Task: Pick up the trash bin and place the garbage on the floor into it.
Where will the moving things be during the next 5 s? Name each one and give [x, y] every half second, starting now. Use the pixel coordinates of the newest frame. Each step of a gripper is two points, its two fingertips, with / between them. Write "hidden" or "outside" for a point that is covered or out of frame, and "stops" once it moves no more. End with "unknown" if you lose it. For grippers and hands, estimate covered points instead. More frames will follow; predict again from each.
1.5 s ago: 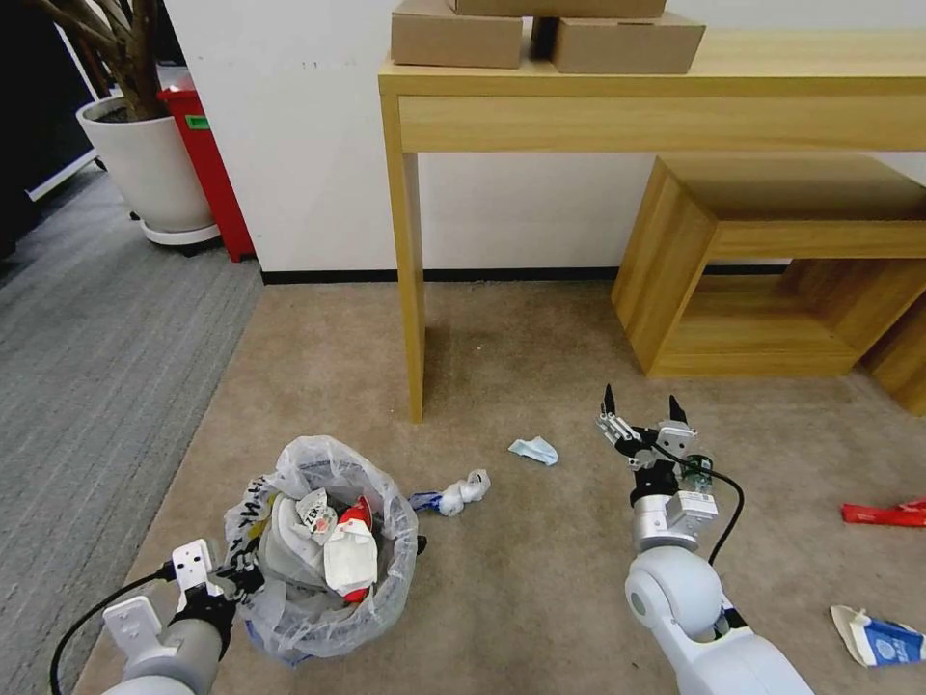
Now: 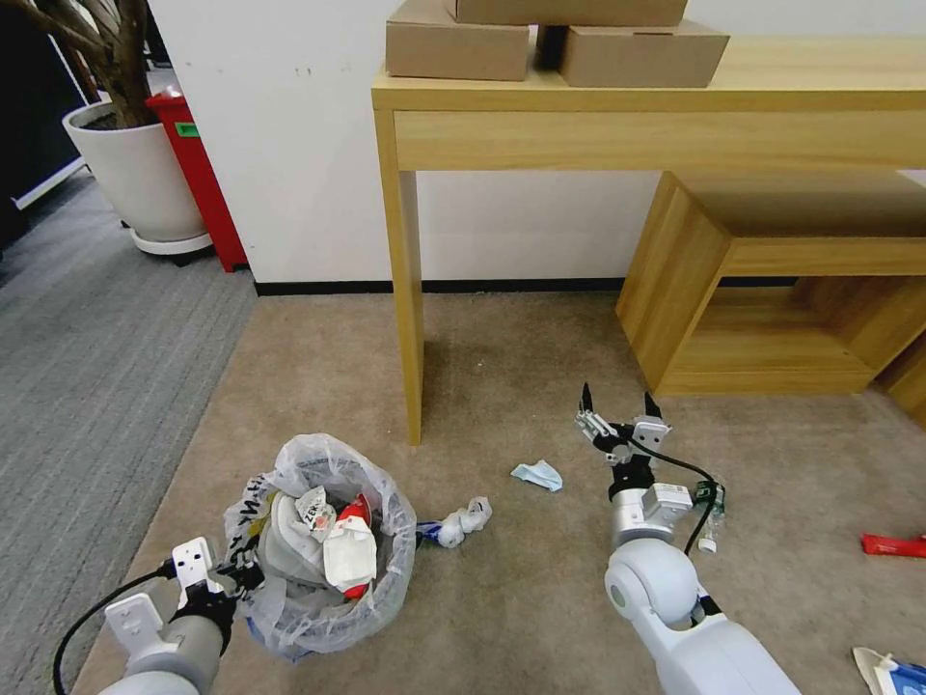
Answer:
trash bin with plastic liner: [324, 547] [322, 554] [320, 560] [320, 566] [317, 571] [316, 571] [316, 566] [315, 560] [322, 550] [327, 542] [324, 537]
crumpled white and blue plastic bag: [454, 526] [454, 526] [454, 526] [454, 526] [454, 526] [454, 526] [458, 521] [469, 470] [419, 394] [332, 405] [324, 502]
robot's left gripper: [258, 541]/[258, 541] [257, 547]/[257, 547] [255, 556]/[255, 556] [256, 564]/[256, 564] [253, 570]/[253, 569] [250, 568]/[251, 568] [251, 565]/[252, 565] [254, 562]/[254, 562] [258, 545]/[259, 545] [262, 536]/[262, 536] [261, 532]/[261, 532]
robot's right gripper: [646, 399]/[585, 388] [564, 455]/[516, 430] [509, 514]/[467, 484] [499, 538]/[457, 509] [477, 539]/[437, 513] [474, 531]/[447, 516] [468, 530]/[463, 528] [490, 466]/[490, 466] [471, 368]/[470, 368] [330, 393]/[330, 393] [328, 487]/[328, 487]

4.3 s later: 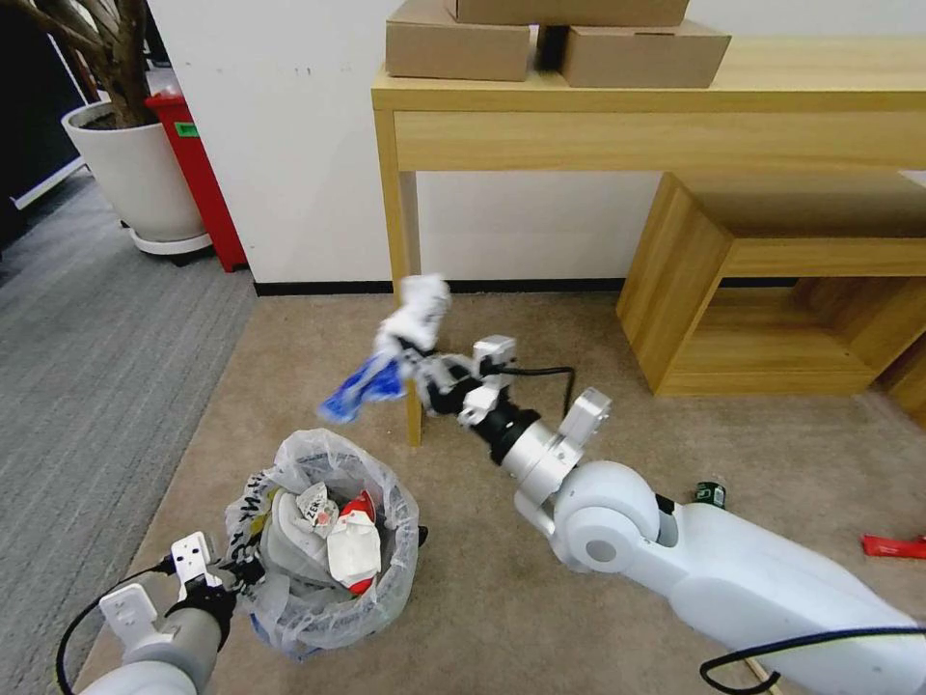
trash bin with plastic liner: [326, 544] [325, 539] [324, 537] [323, 538] [321, 538] [319, 538] [317, 536] [316, 533] [318, 531] [322, 525] [327, 520]
crumpled white and blue plastic bag: [389, 349] [323, 465] [321, 514] [317, 522] [314, 524] [312, 525] [310, 523] [308, 521] [310, 520] [315, 515] [320, 510]
robot's left gripper: [261, 539]/[262, 538] [261, 531]/[262, 531] [261, 532]/[261, 532] [259, 535]/[259, 535] [258, 535]/[258, 535] [256, 534]/[256, 533] [252, 532]/[252, 532] [250, 529]/[250, 529] [255, 524]/[255, 524] [255, 521]/[256, 521] [267, 513]/[267, 513]
robot's right gripper: [384, 340]/[383, 340] [323, 464]/[322, 465] [330, 499]/[330, 499] [312, 508]/[308, 511] [336, 498]/[298, 528] [352, 492]/[293, 540] [366, 457]/[304, 503] [480, 323]/[419, 332] [622, 334]/[564, 329] [700, 363]/[636, 353] [739, 382]/[671, 367]

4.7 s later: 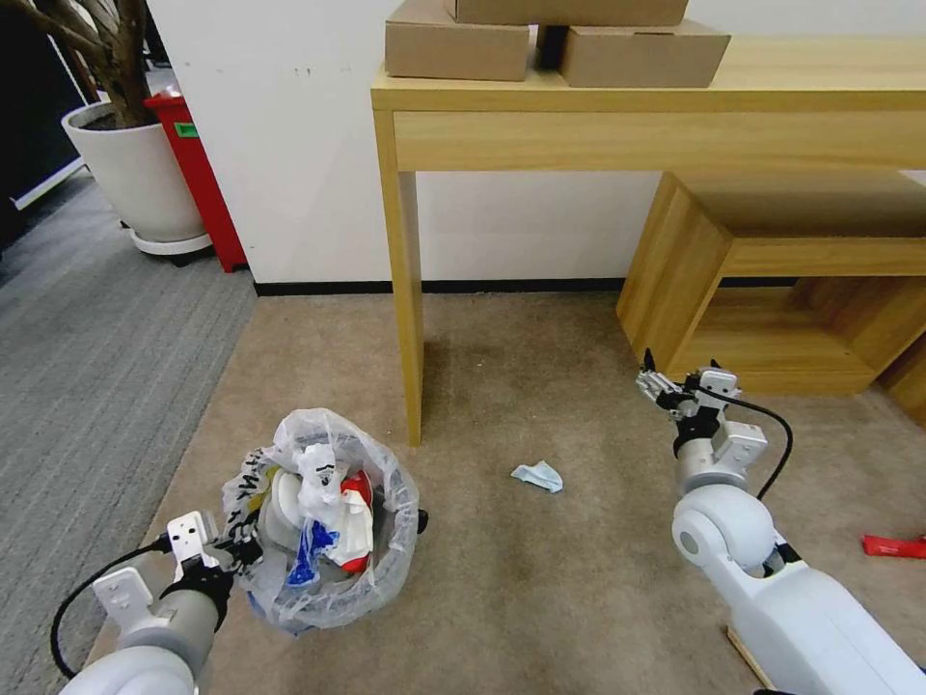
light blue face mask: [538, 475] [538, 475] [538, 475] [538, 476] [538, 479] [542, 502] [547, 527] stops
robot's right gripper: [717, 364]/[651, 352] [749, 385]/[681, 370] [742, 396]/[673, 381] [732, 398]/[664, 383] [726, 398]/[659, 384] [720, 398]/[655, 385] [719, 396]/[652, 383] [709, 390]/[642, 380] [682, 380]/[618, 371] [686, 400]/[623, 389] [629, 457]/[574, 438]

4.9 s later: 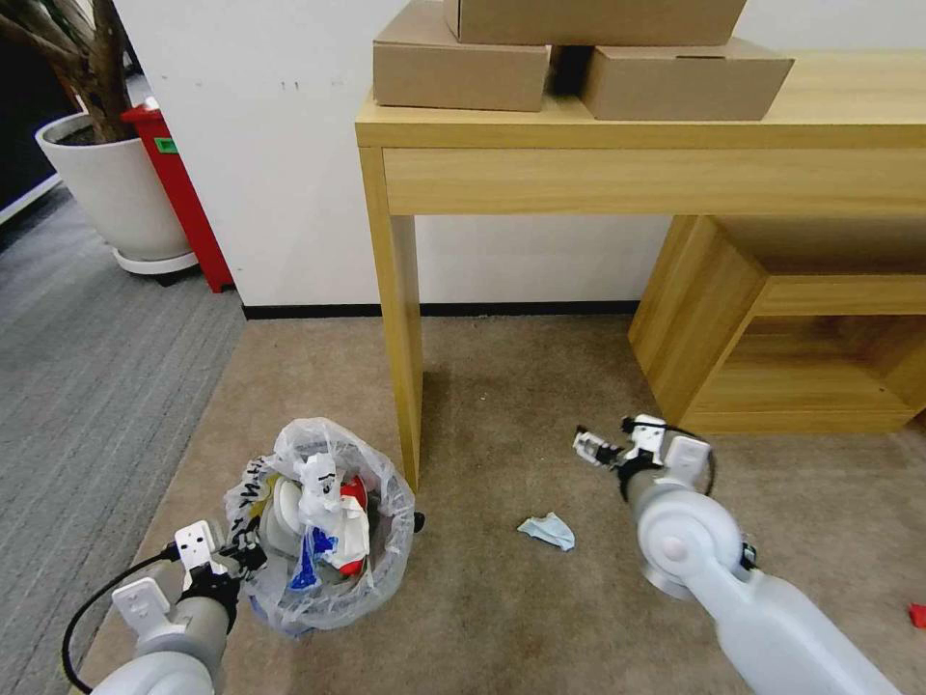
light blue face mask: [548, 531] hidden hidden hidden hidden hidden hidden [550, 442] [460, 363] [430, 421] [399, 479]
robot's right gripper: [636, 445]/[581, 427] [608, 507]/[556, 487] [567, 531]/[517, 521] [555, 521]/[508, 515] [556, 527]/[512, 523] [549, 528]/[526, 526] [544, 523]/[543, 523] [545, 446]/[545, 446] [455, 378]/[455, 378] [420, 436]/[420, 436] [402, 493]/[401, 493]

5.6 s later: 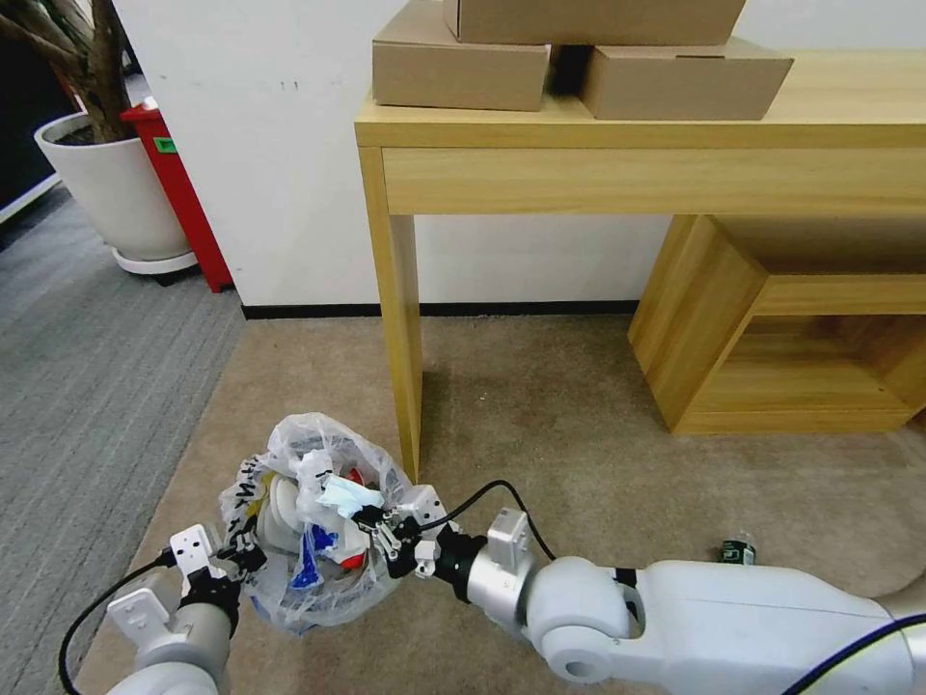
crumpled white and blue plastic bag: [315, 517] [315, 517] [316, 520] [317, 523] [315, 526] [315, 526] [324, 532] [330, 535] [328, 537] stops
light blue face mask: [349, 498] [359, 510] [358, 540] [356, 562] [356, 565] [356, 565] [352, 565] [350, 564] [349, 566] stops
robot's right gripper: [349, 511]/[349, 511] [365, 516]/[349, 530] [373, 496]/[325, 543] [385, 461]/[330, 504] [433, 397]/[378, 423] [495, 351]/[442, 363] [513, 355]/[460, 364] [511, 358]/[458, 368] [511, 356]/[458, 365] [519, 353]/[467, 361] [524, 354]/[471, 362]

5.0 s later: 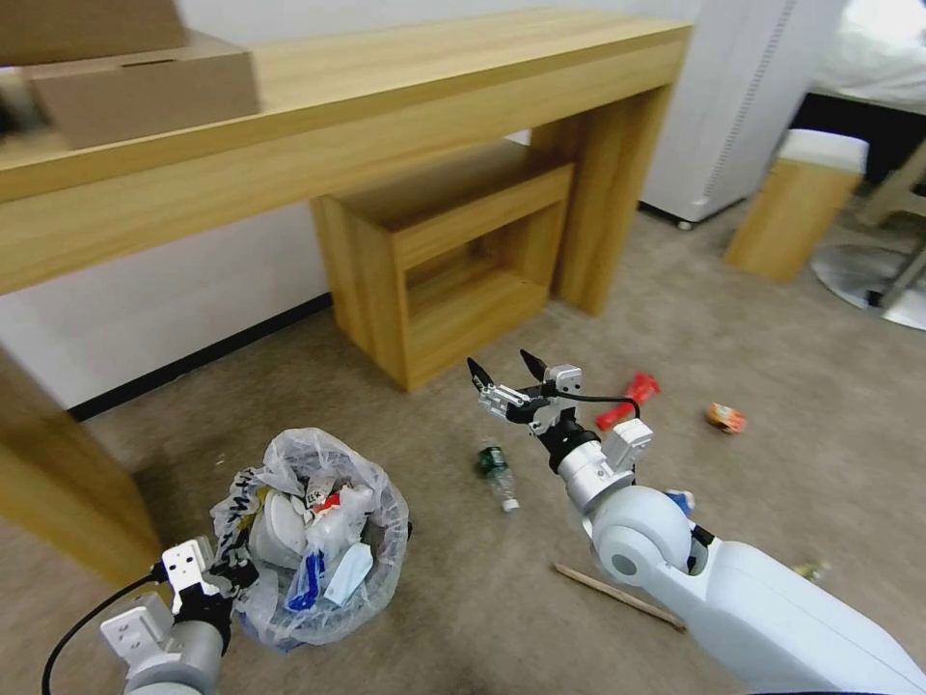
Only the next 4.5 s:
trash bin with plastic liner: [313, 539] [301, 544] [289, 550] [278, 556] [278, 568] [279, 562] [284, 562] [294, 553] stops
crumpled white and blue plastic bag: [328, 544] [316, 548] [303, 552] [291, 556] [289, 568] [291, 560] [295, 562] [305, 555] stops
light blue face mask: [349, 573] [337, 577] [325, 581] [313, 585] [311, 598] [314, 591] [318, 591] [328, 582] stops
robot's left gripper: [247, 535]/[247, 535] [244, 535]/[244, 535] [237, 539]/[237, 539] [214, 550]/[214, 550] [210, 560]/[210, 559] [214, 555]/[214, 555] [217, 555]/[218, 555] [228, 548]/[228, 548] [236, 545]/[236, 545] [236, 546]/[236, 546]
robot's right gripper: [524, 354]/[471, 362] [532, 352]/[479, 360] [550, 350]/[496, 355] [596, 344]/[539, 349] [635, 348]/[580, 348] [628, 351]/[572, 353] [591, 388]/[538, 385] [568, 446]/[516, 449] [516, 449]/[471, 461] [472, 477]/[429, 496]

